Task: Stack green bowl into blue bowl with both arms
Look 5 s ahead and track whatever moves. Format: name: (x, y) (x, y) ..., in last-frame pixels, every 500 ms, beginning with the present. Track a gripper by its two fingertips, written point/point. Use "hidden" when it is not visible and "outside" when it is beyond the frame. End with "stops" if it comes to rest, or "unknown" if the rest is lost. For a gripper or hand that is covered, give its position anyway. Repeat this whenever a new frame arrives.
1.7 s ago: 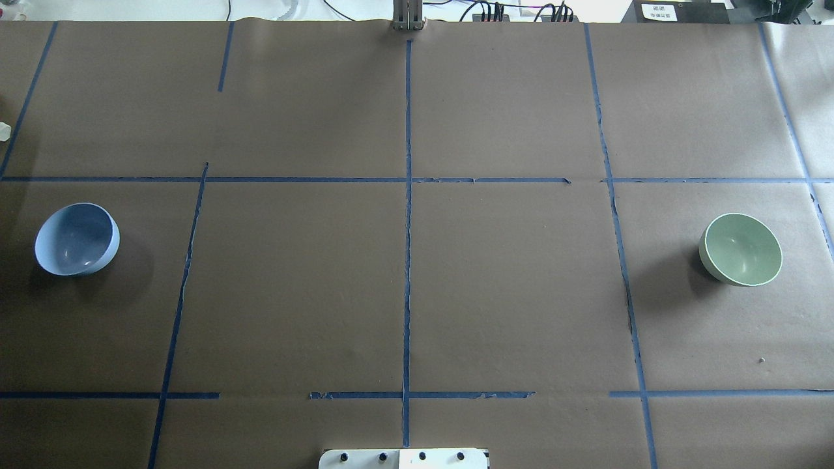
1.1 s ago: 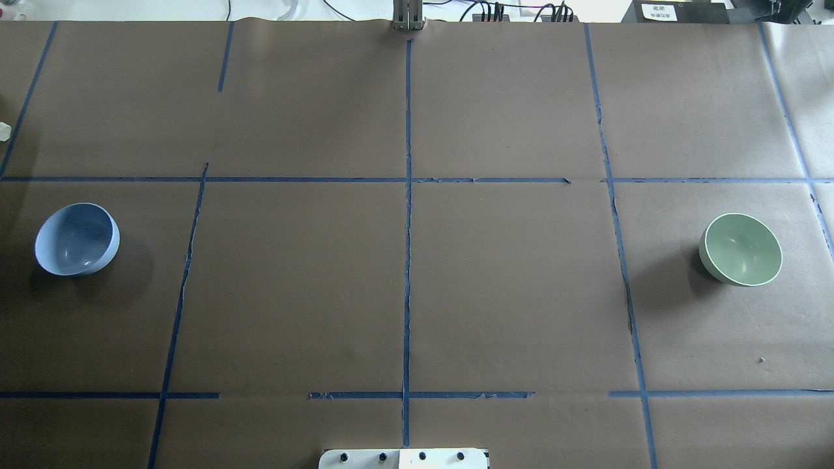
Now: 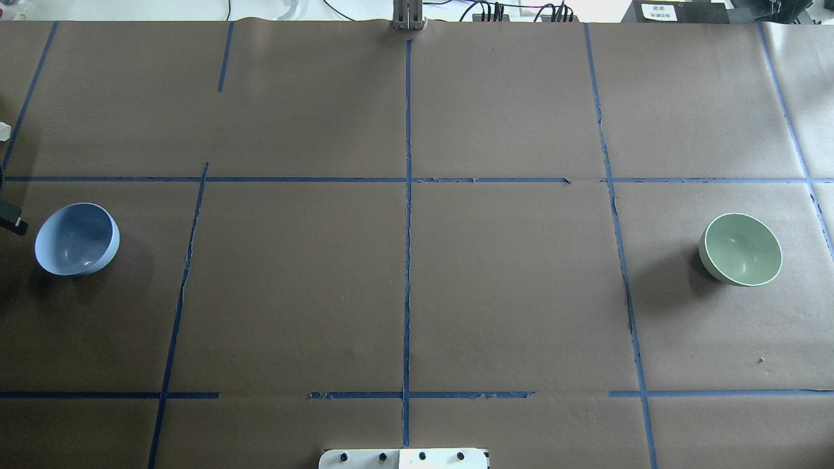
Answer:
blue bowl: (77, 240) (99, 227) (121, 215) (263, 205) (369, 227) (415, 257) (417, 264) stops
green bowl: (740, 250) (740, 250) (740, 250) (740, 250) (740, 250) (740, 250) (740, 250) (740, 250) (740, 250) (740, 250) (679, 239)
robot's left gripper: outside/(25, 234) (40, 246)/(83, 241) (97, 229)/(103, 227) (225, 210)/(227, 208) (360, 250)/(362, 249) (384, 275)/(387, 275) (381, 277)/(390, 274) (358, 261)/(396, 245) (346, 254)/(386, 236) (345, 252)/(385, 234) (332, 225)/(373, 204)
robot's right gripper: outside outside outside outside outside outside outside (832, 216)/outside (778, 241)/(818, 238) (755, 253)/(791, 254) (732, 247)/(734, 247)

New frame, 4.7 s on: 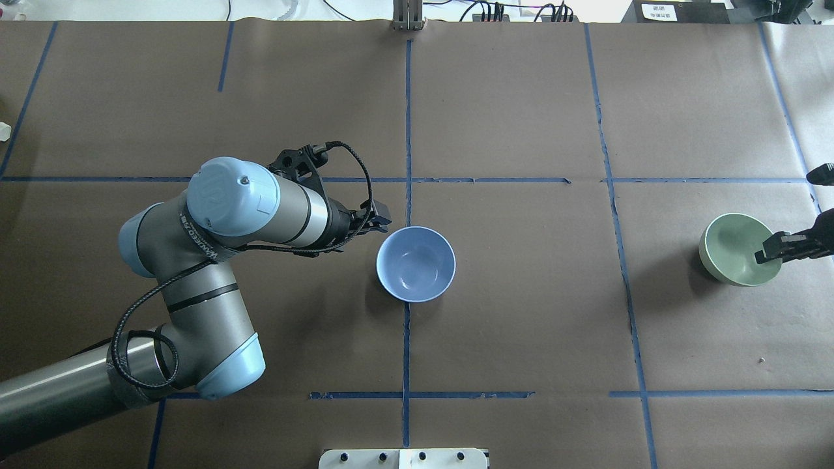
green bowl: (740, 250) (633, 231) (487, 216) (419, 229) (406, 246) (411, 252) (417, 260) (427, 262) stops
robot's left gripper: (343, 244)/(383, 226) (313, 212)/(354, 189) (282, 198)/(324, 172) (276, 197)/(319, 171) (275, 198)/(318, 171) (274, 198)/(319, 171) (275, 197)/(319, 169) (273, 197)/(317, 169) (242, 209)/(288, 188) (115, 215)/(165, 216) outside
robot's right gripper: (751, 255)/(775, 256) (671, 235)/(673, 236) (499, 233)/(501, 233) (442, 242)/(444, 243) (437, 262)/(439, 263) (441, 263)/(444, 264) (438, 265)/(451, 270) (448, 245)/(494, 262) (562, 211)/(608, 231) (745, 197)/(795, 196) outside

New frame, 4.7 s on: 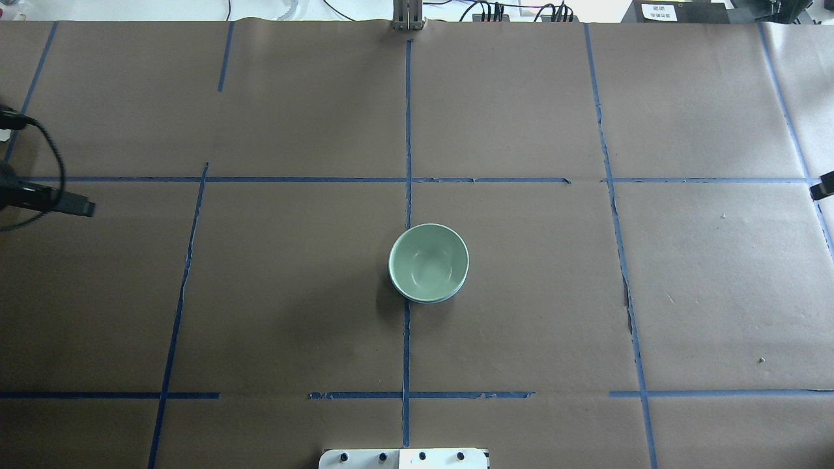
robot's left gripper: (45, 203)/(96, 211) outside outside outside outside outside outside stops
robot's right gripper: (807, 193)/outside outside outside outside outside outside outside stops

